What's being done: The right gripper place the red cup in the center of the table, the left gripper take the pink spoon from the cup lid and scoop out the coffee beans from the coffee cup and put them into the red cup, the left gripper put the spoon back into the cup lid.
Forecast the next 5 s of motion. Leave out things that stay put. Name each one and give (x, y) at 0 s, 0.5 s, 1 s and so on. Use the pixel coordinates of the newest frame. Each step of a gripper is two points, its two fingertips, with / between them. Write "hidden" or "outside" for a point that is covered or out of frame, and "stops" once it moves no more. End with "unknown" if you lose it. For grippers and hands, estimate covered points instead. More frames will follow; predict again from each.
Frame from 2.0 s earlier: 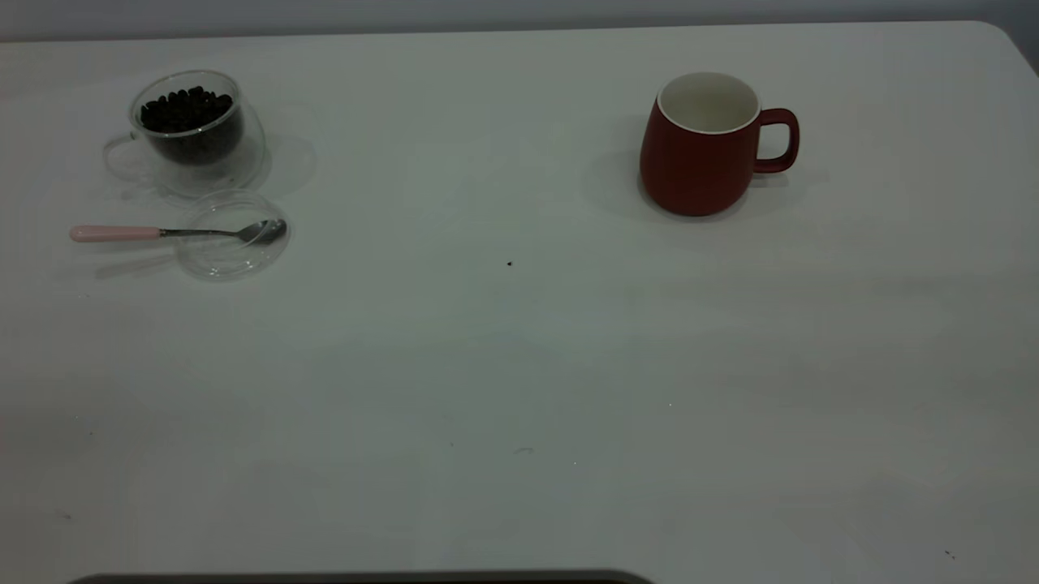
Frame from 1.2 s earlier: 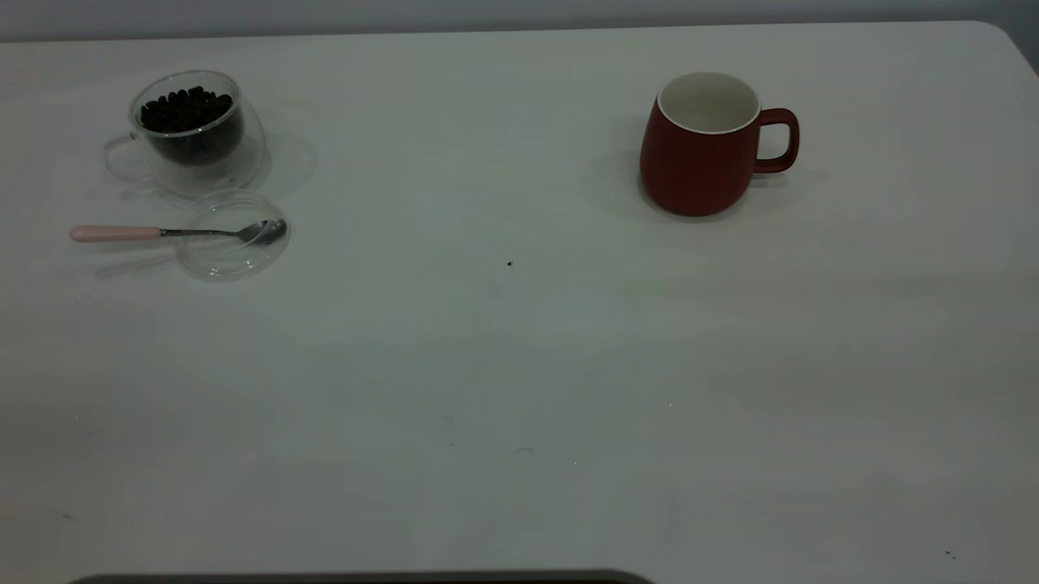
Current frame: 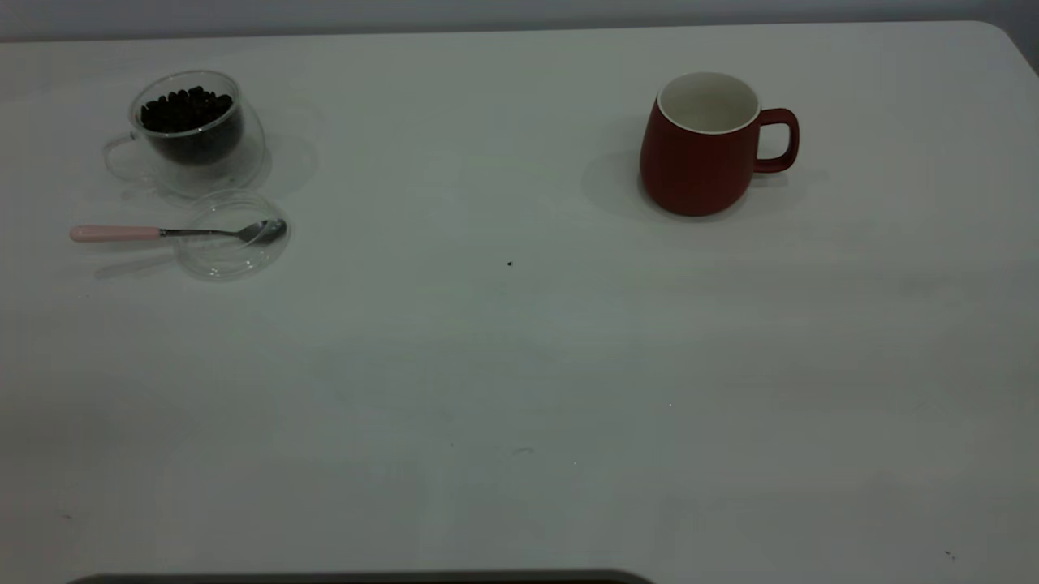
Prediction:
red cup: (711, 143) (711, 143) (711, 143) (711, 143) (705, 143) (650, 148) (515, 172) (507, 175) stops
robot's right gripper: outside outside outside (905, 157)/(936, 101) (794, 171)/(806, 116) (700, 181)/(708, 126) (543, 197)/(560, 140) outside outside outside outside

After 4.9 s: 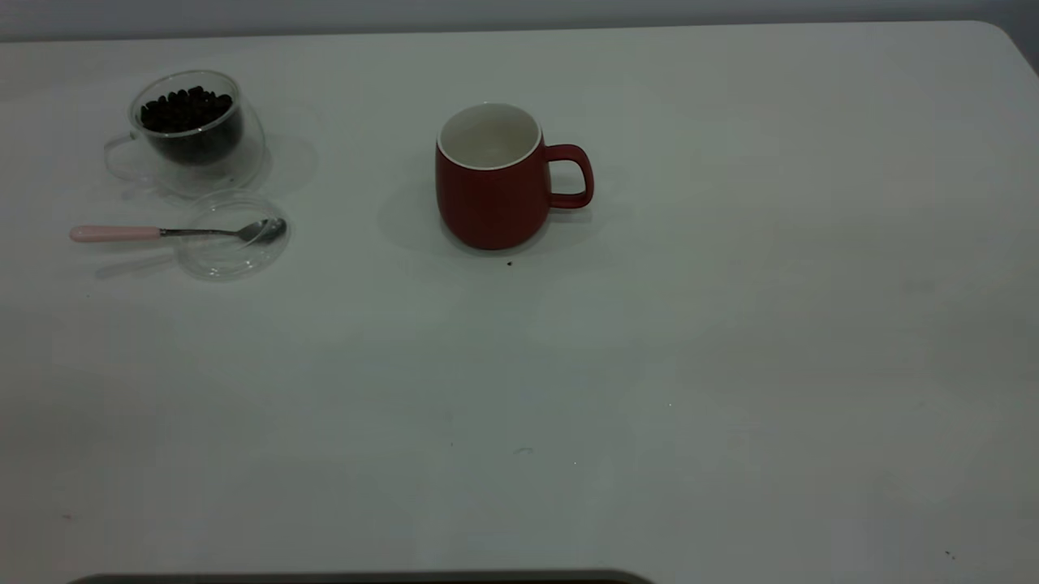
robot's left gripper: outside outside outside outside outside outside outside outside outside outside (64, 264)/(89, 220)

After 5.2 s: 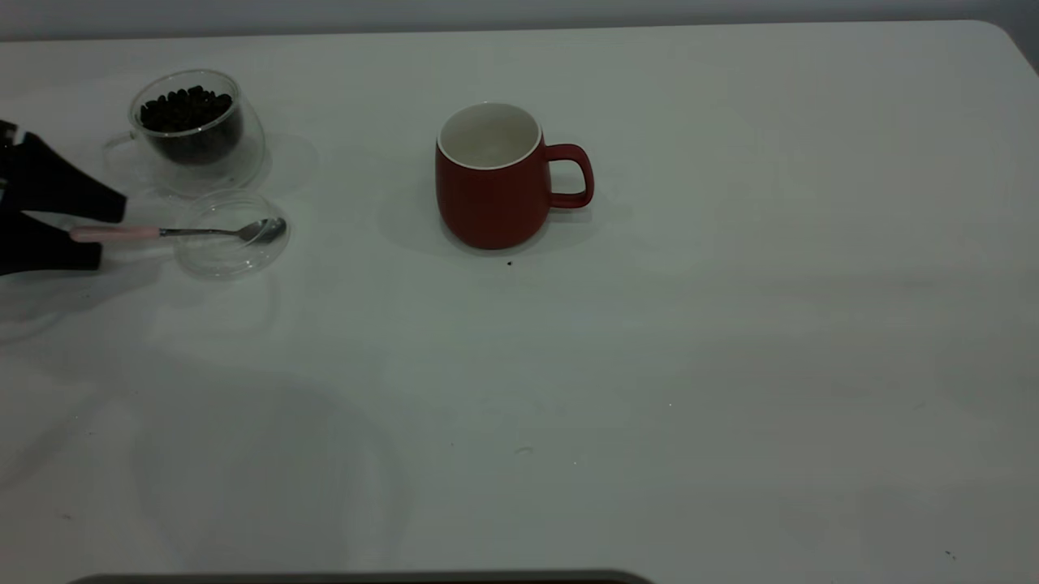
pink-handled spoon: (179, 232) (182, 229) (170, 225) (81, 130) (58, 71) (97, 88) (107, 100) (116, 112) (118, 108) (97, 95) (110, 105)
robot's left gripper: (98, 259)/(123, 213) (124, 248)/(140, 215) (116, 237)/(119, 228) (0, 139)/(1, 130) outside (41, 96)/(47, 91) (45, 115)/(50, 109) (50, 116)/(54, 108) (76, 126)/(79, 117) (41, 115)/(41, 104) (52, 135)/(50, 123)

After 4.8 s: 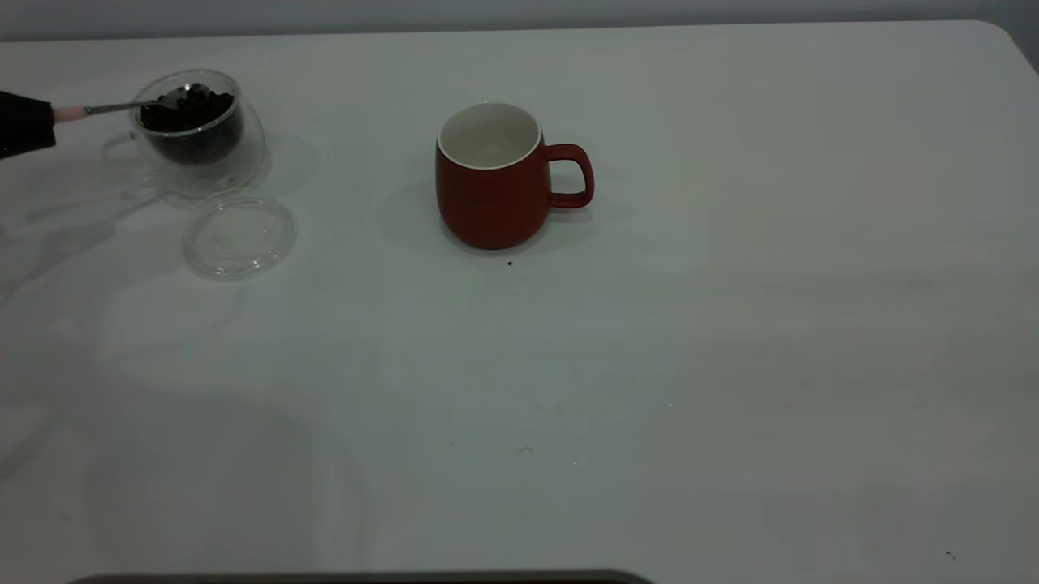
pink-handled spoon: (104, 109) (117, 102) (205, 63) (344, 67) (394, 85) (418, 102) (378, 63) (217, 115) (72, 169) (120, 219) (156, 229)
robot's left gripper: (50, 134)/(49, 122) (56, 131)/(55, 119) (150, 73)/(150, 61) (303, 84)/(305, 72) (354, 107)/(358, 98) (372, 110)/(375, 109) (324, 61)/(326, 55) (75, 66)/(76, 56) outside (52, 233)/(54, 223) (98, 260)/(101, 252)

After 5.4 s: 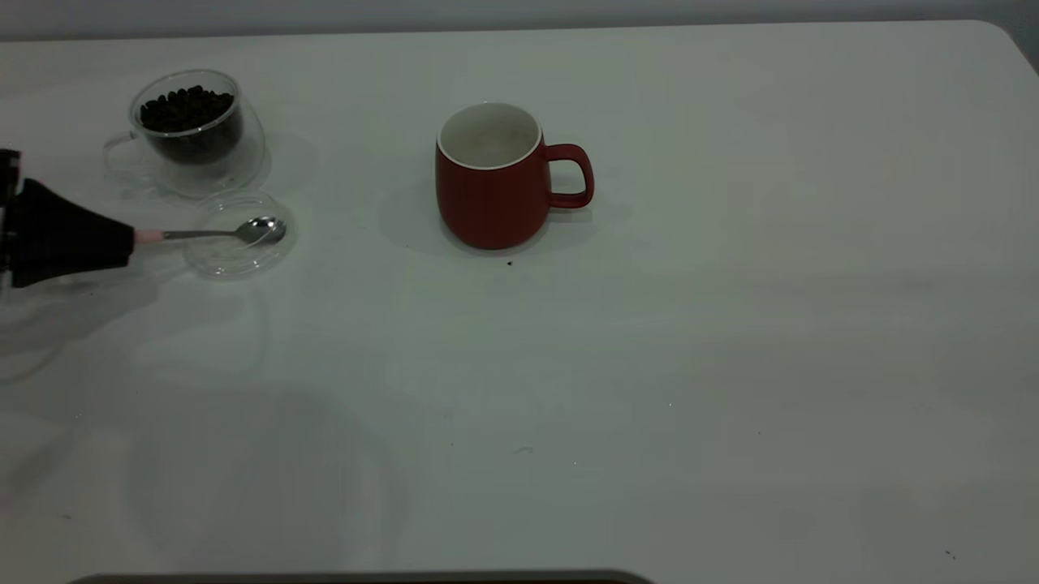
robot's left gripper: (127, 256)/(130, 248) (139, 250)/(143, 240) (133, 260)/(147, 229) (130, 260)/(147, 226) (112, 267)/(130, 232) (11, 175)/(32, 137) outside outside outside outside outside

